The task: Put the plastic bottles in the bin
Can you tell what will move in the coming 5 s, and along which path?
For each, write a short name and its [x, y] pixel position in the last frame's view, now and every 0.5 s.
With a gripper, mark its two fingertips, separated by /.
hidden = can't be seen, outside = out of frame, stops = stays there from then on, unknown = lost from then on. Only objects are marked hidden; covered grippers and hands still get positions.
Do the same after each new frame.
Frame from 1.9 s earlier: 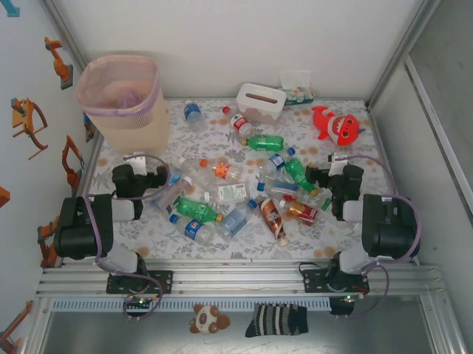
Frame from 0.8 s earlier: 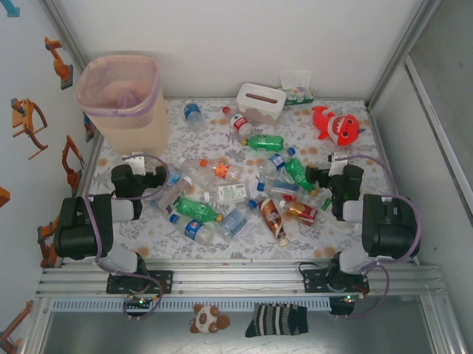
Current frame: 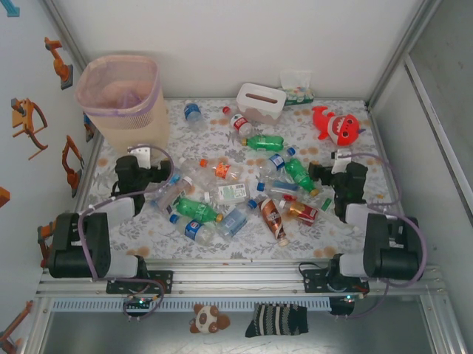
clear bottle with blue cap: [166, 189] [166, 189] [166, 189] [166, 189] [166, 189] [166, 190] [162, 178] [153, 153] [134, 107] hidden hidden
robot's left gripper: [143, 158]/[167, 161] [145, 152]/[170, 153] [156, 175]/[178, 177] [159, 174]/[179, 177] [163, 176]/[181, 179] [163, 175]/[177, 178] [158, 164]/[171, 166] [145, 136]/[159, 138] [115, 89]/[132, 91] [113, 53]/[127, 55] [129, 54]/[142, 57]
robot's right gripper: [314, 161]/[337, 160] [318, 149]/[339, 151] [317, 158]/[337, 162] [318, 158]/[338, 162] [320, 158]/[340, 162] [322, 158]/[342, 162] [322, 156]/[342, 160] [323, 155]/[343, 159] [324, 150]/[345, 154] stops

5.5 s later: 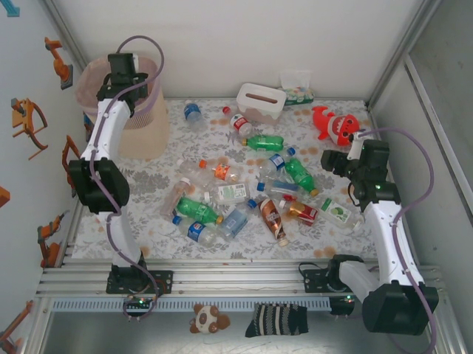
beige bin with pink liner: [125, 105] [126, 105] [131, 105] [145, 105] [147, 105] [146, 105] [145, 105] [145, 105] [144, 105] [139, 105] [137, 105]
robot's left gripper: [127, 82]/[138, 83] [136, 93]/[147, 92] [154, 108]/[163, 105] [161, 109]/[176, 105] [135, 85]/[157, 81] [149, 83]/[173, 82] [185, 82]/[207, 83] [203, 103]/[229, 103] [203, 111]/[223, 110] [189, 119]/[206, 116] [192, 128]/[208, 123]

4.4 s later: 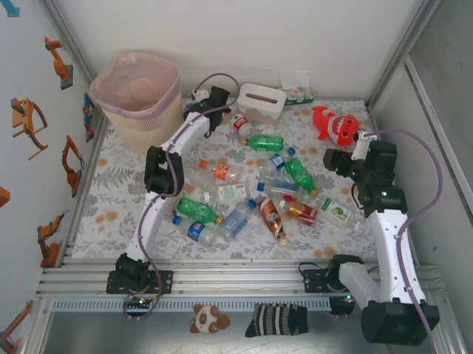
blue-label bottle with white cap: [193, 116] hidden hidden hidden hidden [227, 74] [204, 59] [150, 57] hidden hidden hidden
robot's left gripper: [190, 118]/[208, 115] [192, 126]/[209, 122] [193, 130]/[207, 125] [195, 129]/[207, 126] [212, 122]/[225, 122] [218, 94]/[232, 96] [192, 78]/[208, 80] [143, 80]/[160, 80] [119, 98]/[136, 95] [125, 104]/[139, 102] [130, 119]/[144, 117]

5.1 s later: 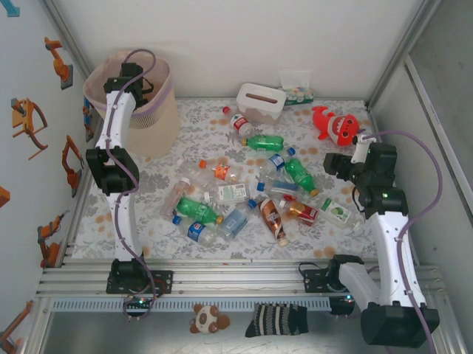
red-label bottle with red cap: [239, 122] [239, 122] [239, 122] [239, 122] [239, 122] [239, 122] [239, 122] [239, 122] [239, 122] [241, 119] [245, 103]
robot's left gripper: [130, 120]/[145, 118] [127, 117]/[149, 113] [122, 97]/[145, 92] [123, 97]/[148, 92] [130, 122]/[154, 119] [136, 134]/[159, 131] [135, 140]/[159, 136] [138, 141]/[162, 137] [141, 142]/[164, 138] [139, 139]/[160, 133] [148, 127]/[164, 119]
robot's right gripper: [329, 156]/[350, 159] [329, 156]/[350, 159] [328, 152]/[348, 155] [314, 143]/[333, 144] [278, 136]/[295, 133] [257, 128]/[274, 125] [244, 125]/[260, 124] [238, 126]/[254, 125] [235, 130]/[249, 130] [238, 128]/[250, 128] [242, 116]/[255, 113]

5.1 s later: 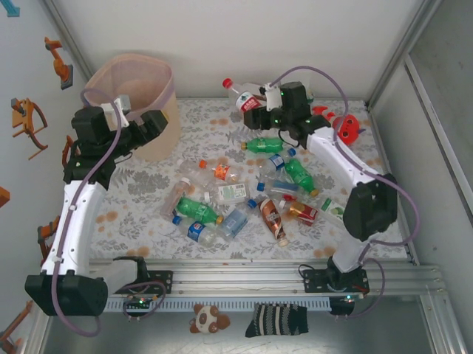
red-label bottle with red cap: [245, 100] [236, 111] [230, 125] [232, 128] [214, 115] [169, 93] [138, 85] [136, 83] [143, 91] [144, 93] hidden
robot's left gripper: [153, 125]/[167, 118] [178, 107]/[189, 103] [198, 107]/[206, 106] [206, 110]/[210, 110] [194, 100]/[200, 100] [143, 75]/[153, 76] [117, 62]/[128, 63] [118, 62]/[128, 62] [139, 80]/[147, 80] [150, 85]/[158, 84] [147, 86]/[155, 84]
robot's right gripper: [244, 116]/[257, 113] [240, 130]/[249, 121] [239, 145]/[245, 130] [243, 145]/[250, 131] [245, 149]/[260, 124] [254, 150]/[272, 127] [255, 151]/[273, 128] [258, 153]/[275, 130] [263, 157]/[281, 133] stops

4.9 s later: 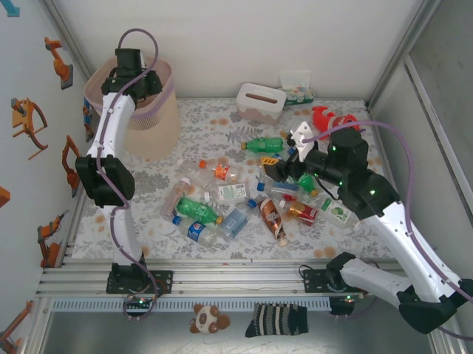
red-label bottle with red cap: hidden hidden hidden hidden [157, 109] [158, 116] [159, 119] hidden [168, 118] hidden hidden
beige bin with pink liner: [135, 105] [133, 105] [133, 105] [145, 106] [155, 106] [155, 107] [155, 107] [155, 108] [158, 109] [165, 107] [165, 107]
robot's left gripper: [149, 86]/[156, 84] [143, 85]/[150, 83] [146, 88]/[153, 85] [149, 89]/[155, 86] [152, 101]/[167, 95] [134, 86]/[154, 78] [142, 86]/[160, 79] [159, 114]/[176, 110] [161, 123]/[179, 120] [147, 110]/[166, 105] [141, 100]/[161, 96]
robot's right gripper: [262, 158]/[280, 136] [260, 158]/[278, 136] [260, 158]/[278, 136] [260, 158]/[278, 136] [260, 158]/[277, 136] [264, 148]/[286, 131] [276, 138]/[300, 132] [280, 147]/[300, 147] [270, 137]/[289, 143] [262, 136]/[280, 133] [264, 151]/[272, 135]

